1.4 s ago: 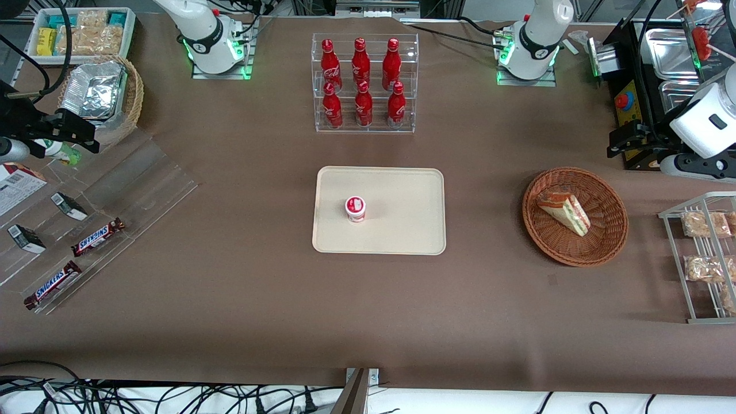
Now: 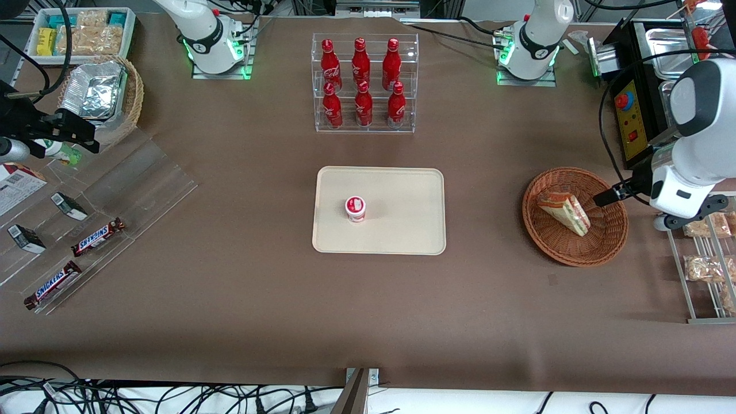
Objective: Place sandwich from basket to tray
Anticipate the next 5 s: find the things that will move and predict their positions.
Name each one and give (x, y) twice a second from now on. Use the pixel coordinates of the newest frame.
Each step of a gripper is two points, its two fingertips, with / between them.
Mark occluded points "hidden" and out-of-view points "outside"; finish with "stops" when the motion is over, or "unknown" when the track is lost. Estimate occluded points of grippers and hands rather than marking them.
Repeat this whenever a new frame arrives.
wrapped triangular sandwich: (565, 213) (565, 213) (565, 213) (565, 213) (564, 214) (563, 217) (571, 209) (539, 202) (498, 196) (457, 190) (421, 191)
gripper: (597, 201)/(630, 186) (579, 214)/(602, 193) (567, 214)/(587, 193) (561, 219)/(579, 199) (559, 222)/(575, 205) (562, 219)/(569, 211) (570, 212)/(574, 208) (578, 203)/(584, 199) (515, 190)/(522, 189) (453, 176)/(460, 177) (416, 179)/(423, 180)

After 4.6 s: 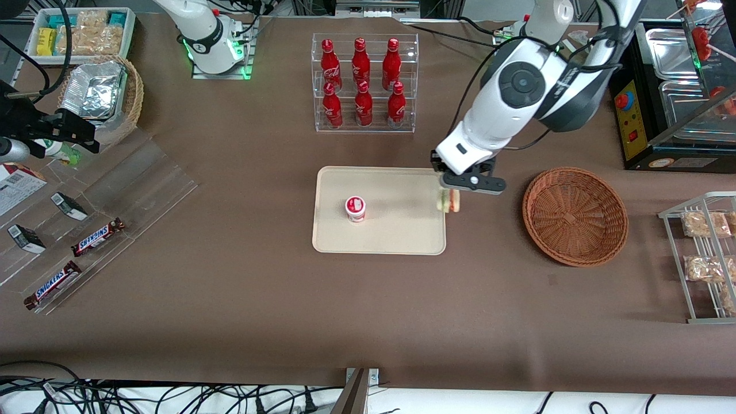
wrapped triangular sandwich: (450, 189) (416, 191) (410, 199) stops
gripper: (444, 176)/(451, 177) (415, 181)/(422, 182) (410, 194)/(416, 195) (406, 194)/(413, 195) (398, 194)/(425, 196) (408, 202)/(442, 201) (453, 217)/(490, 208) (508, 221)/(546, 207) (537, 223)/(575, 208) (576, 190)/(618, 181) (590, 159)/(634, 157)

